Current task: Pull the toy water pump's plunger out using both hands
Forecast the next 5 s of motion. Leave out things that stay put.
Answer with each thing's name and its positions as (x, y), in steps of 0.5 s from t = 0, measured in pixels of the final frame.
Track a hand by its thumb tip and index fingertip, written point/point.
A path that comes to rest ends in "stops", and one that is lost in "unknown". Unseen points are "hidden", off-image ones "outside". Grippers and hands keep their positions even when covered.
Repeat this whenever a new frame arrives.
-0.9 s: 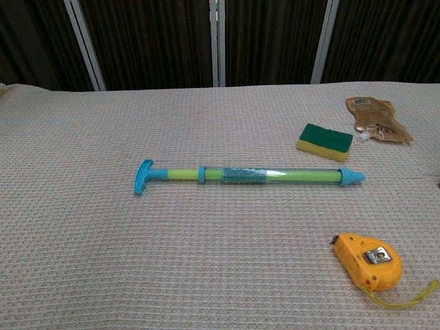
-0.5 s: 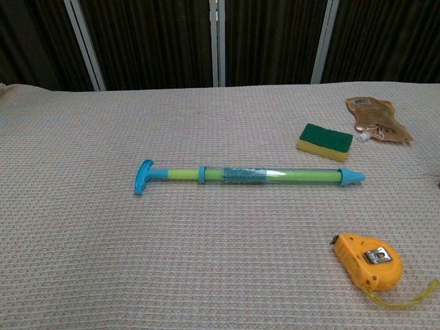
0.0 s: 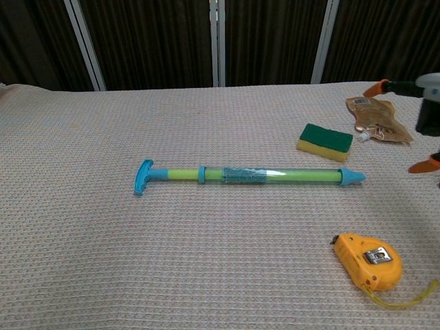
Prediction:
left robot hand: outside outside outside outside outside outside (32, 164)/(56, 115) (126, 179)/(144, 149) (146, 182)/(161, 158) (160, 184)/(170, 168) (162, 181)/(169, 171)
right robot hand: (409, 171)/(364, 95) (306, 184)/(283, 146) (294, 188)/(280, 157) (302, 191)/(291, 164) (307, 194)/(301, 170) (305, 190)/(304, 172) (302, 186)/(302, 168) (301, 184)/(301, 166) stops

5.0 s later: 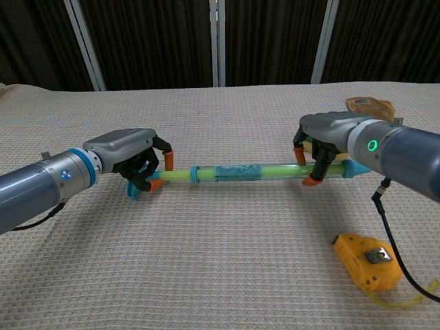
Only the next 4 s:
green and blue toy water pump: (247, 173) (250, 165) (255, 153) (257, 144) (257, 139) (252, 138) (236, 156) (228, 170) (231, 175)
left robot hand: (162, 181)/(169, 171) (160, 173)/(164, 162) (132, 164)/(135, 153) (108, 158)/(111, 147) (89, 155)/(92, 145) (75, 153)/(79, 139) (69, 159)/(81, 124) (46, 154)/(58, 92) (16, 140)/(22, 59)
right robot hand: (302, 182)/(302, 165) (307, 176)/(307, 157) (327, 163)/(329, 145) (345, 151)/(347, 134) (358, 145)/(360, 129) (367, 141)/(367, 121) (367, 147)/(355, 106) (387, 140)/(366, 74) (417, 125)/(394, 40)

